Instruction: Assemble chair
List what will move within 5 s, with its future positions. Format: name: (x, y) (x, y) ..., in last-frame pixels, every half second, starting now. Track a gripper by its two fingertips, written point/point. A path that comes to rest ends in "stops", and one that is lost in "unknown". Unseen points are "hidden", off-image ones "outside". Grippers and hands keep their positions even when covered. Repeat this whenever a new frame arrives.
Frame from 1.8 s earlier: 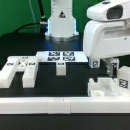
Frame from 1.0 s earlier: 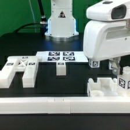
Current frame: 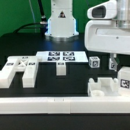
white chair seat: (109, 92) (109, 92) (109, 92) (109, 92) (109, 92) (106, 91) (103, 90) (99, 88) (99, 89) stops
white chair leg: (126, 82) (126, 82) (126, 82) (126, 82) (126, 82) (123, 82) (118, 81) (113, 81) (113, 81) (115, 81) (115, 81)
gripper: (122, 71)/outside (120, 71)/outside (115, 72)/outside (116, 75)/outside (117, 76)/outside (122, 75)/outside (121, 73)/outside (112, 72)/(125, 74) (107, 63)/outside (93, 55)/(121, 57) (85, 53)/(111, 54)

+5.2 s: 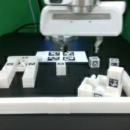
white chair leg: (61, 68) (61, 68) (61, 68) (61, 68) (61, 68) (61, 68) (61, 68) (61, 68) (60, 68) (60, 65) (64, 54)
gripper: (70, 52)/(94, 52) (65, 52)/(89, 52) (54, 55)/(77, 55) (53, 55)/(75, 55) (49, 54)/(70, 54) (46, 55)/(67, 55) (47, 60)/(68, 60) (48, 69)/(69, 69) (53, 70)/(65, 70) (54, 68)/(63, 68) (59, 53)/(68, 53)

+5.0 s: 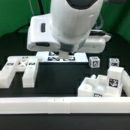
white chair leg: (64, 54) (67, 53) (69, 57) (74, 59) (78, 62) (82, 63) (87, 65) (89, 68) (88, 71) (89, 74) (88, 75)
gripper: (59, 53)/(68, 53) (61, 54)/(71, 55) (63, 54)/(74, 55) (69, 52)/(81, 53) (71, 51)/(84, 51) (78, 50)/(90, 50) (83, 53)/(96, 53) (82, 54)/(94, 55) (83, 57)/(95, 58) (83, 62)/(95, 62) (81, 63)/(97, 63)

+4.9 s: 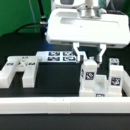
white chair seat: (100, 89) (100, 89) (100, 89) (100, 89) (100, 89) (100, 89) (100, 89) (100, 90) (102, 89) (104, 89) (106, 89)
white chair leg: (116, 79) (116, 79) (116, 79) (116, 79) (116, 79) (116, 79) (116, 79) (116, 79) (117, 79) (120, 78) (121, 78)
white chair leg: (89, 75) (87, 75) (87, 75) (87, 75) (87, 75) (87, 75) (87, 75) (87, 75) (89, 75) (92, 75) (93, 75)
gripper: (83, 63)/(95, 63) (76, 62)/(102, 64) (73, 52)/(101, 54) (73, 55)/(100, 55) (75, 56)/(102, 55) (74, 65)/(100, 64) (76, 68)/(99, 67) (82, 67)/(94, 67) (84, 66)/(96, 69) (89, 66)/(98, 70) (84, 65)/(103, 71)

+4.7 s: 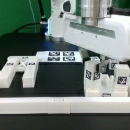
white chair seat: (106, 89) (106, 89) (106, 89) (106, 89) (106, 89) (106, 89) (107, 89) stops
white chair leg: (121, 78) (121, 78) (121, 78) (121, 78) (121, 78) (121, 78) (123, 78) stops
white chair leg: (93, 75) (93, 75) (93, 75) (93, 75) (93, 75) (93, 76) (94, 76) (96, 76) stops
gripper: (89, 66)/(99, 70) (82, 65)/(106, 71) (80, 67)/(108, 68) (80, 69)/(106, 67) (88, 69)/(99, 67) (87, 68)/(99, 68) (90, 67)/(101, 70) (89, 67)/(103, 71) (81, 67)/(109, 70) (81, 70)/(108, 68) (87, 70)/(102, 68)

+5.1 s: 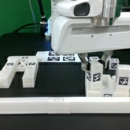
white chair leg: (95, 76) (96, 76) (97, 77) (97, 77) (97, 77) (98, 77) (98, 77) (96, 77) (95, 78) (96, 78) (97, 78)
gripper: (87, 70)/(101, 68) (89, 69)/(101, 68) (92, 68)/(104, 70) (93, 67)/(104, 71) (87, 67)/(113, 72) (84, 70)/(112, 70) (84, 71)/(109, 68) (91, 70)/(102, 69) (90, 70)/(103, 71) (93, 70)/(104, 72) (88, 69)/(111, 74)

